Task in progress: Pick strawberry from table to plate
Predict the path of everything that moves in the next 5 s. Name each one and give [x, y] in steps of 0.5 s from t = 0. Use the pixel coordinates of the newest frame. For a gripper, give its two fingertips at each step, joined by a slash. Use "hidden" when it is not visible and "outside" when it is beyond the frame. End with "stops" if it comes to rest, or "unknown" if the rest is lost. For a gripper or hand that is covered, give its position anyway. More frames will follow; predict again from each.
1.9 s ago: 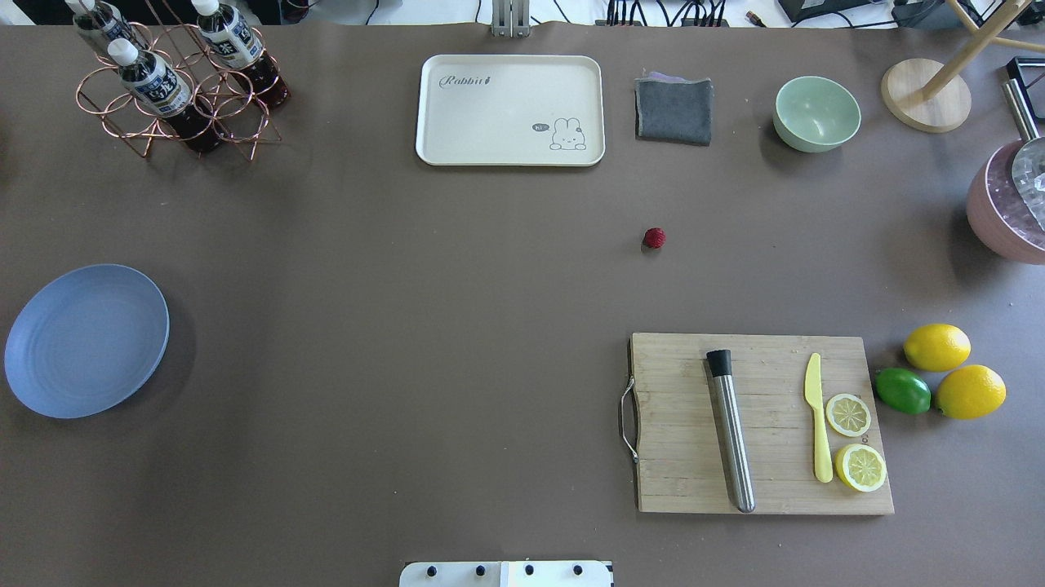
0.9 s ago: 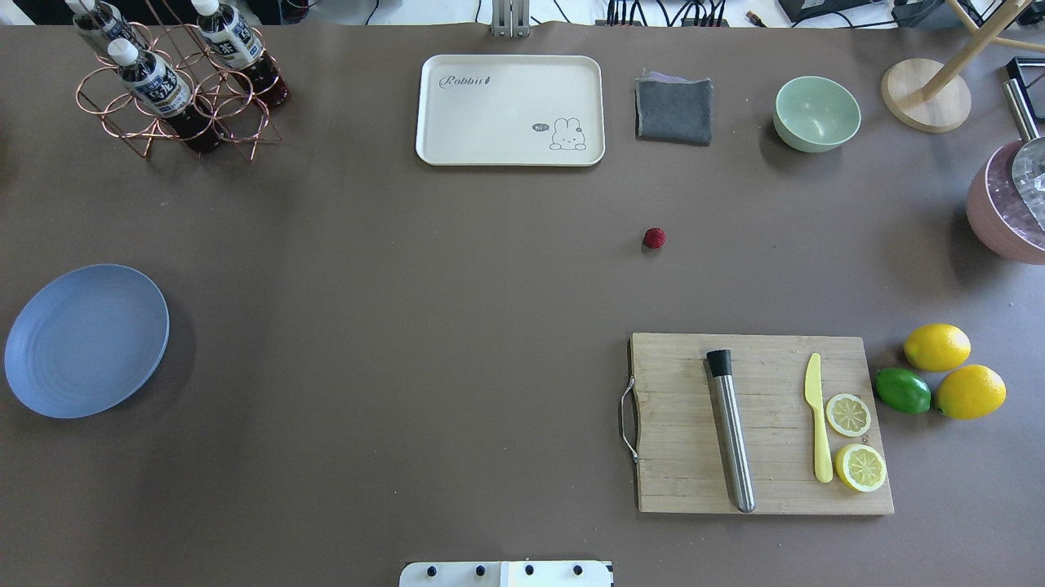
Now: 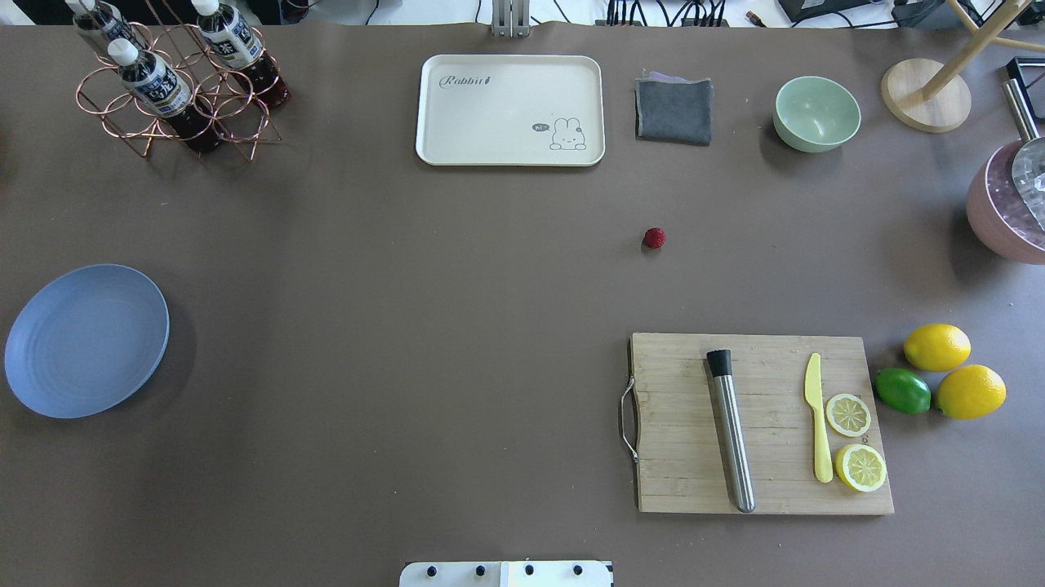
robot's left gripper: outside outside outside outside outside outside outside/[14, 303] outside/[29, 309] outside/[43, 316] [6, 314]/[42, 319] [23, 317]/[34, 319]

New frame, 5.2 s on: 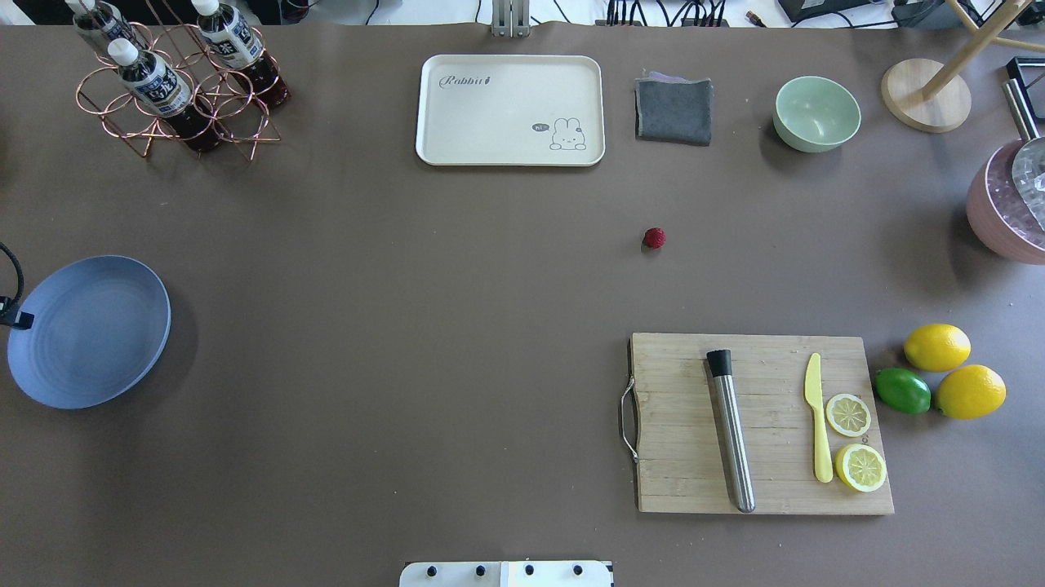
blue plate: [88, 331] [126, 317] [193, 280] [316, 276] [403, 293] [443, 316] [483, 339] [498, 349] stops
red strawberry: [653, 238] [653, 238] [653, 238] [653, 238] [653, 238] [653, 238] [653, 238] [653, 238] [647, 235] [575, 251] [527, 310]
robot's left gripper: [30, 317]/[33, 317] [56, 309]/[58, 309] [122, 279]/[124, 278] [251, 284]/[253, 283] [357, 316]/[360, 316] [413, 353]/[416, 352] [420, 357]/[422, 356] [415, 359]/[428, 355] [392, 351]/[439, 335] [318, 271]/[371, 261] [209, 210]/[263, 209]
robot's right gripper: outside outside [915, 228]/[974, 227] [763, 241]/[823, 243] [693, 234]/[751, 234] [658, 228]/[712, 227] [640, 233]/[690, 233] [642, 236]/[672, 235] [629, 229]/[648, 230] [562, 250]/[583, 252] [504, 322]/[525, 324]

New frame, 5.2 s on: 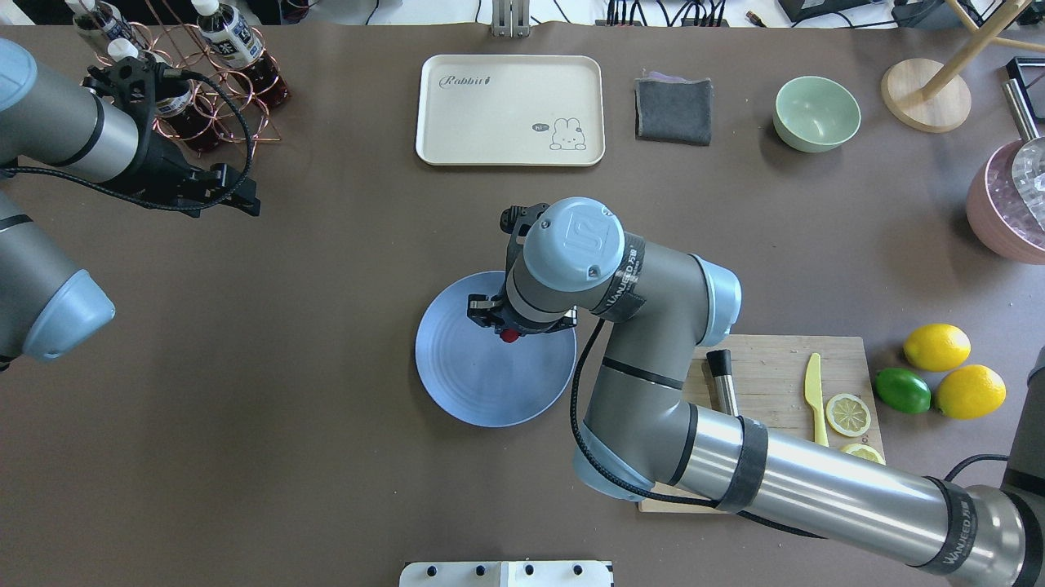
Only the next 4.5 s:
robot's left gripper: [202, 205]/[256, 205] [199, 203]/[254, 203] [196, 204]/[252, 204] [171, 188]/[229, 187] [2, 126]/[74, 138] outside outside outside stops
robot's right gripper: [495, 331]/[515, 333] [490, 336]/[510, 338] [478, 339]/[517, 341] [514, 288]/[577, 294] [728, 213]/[792, 212] [1030, 225]/outside outside stops

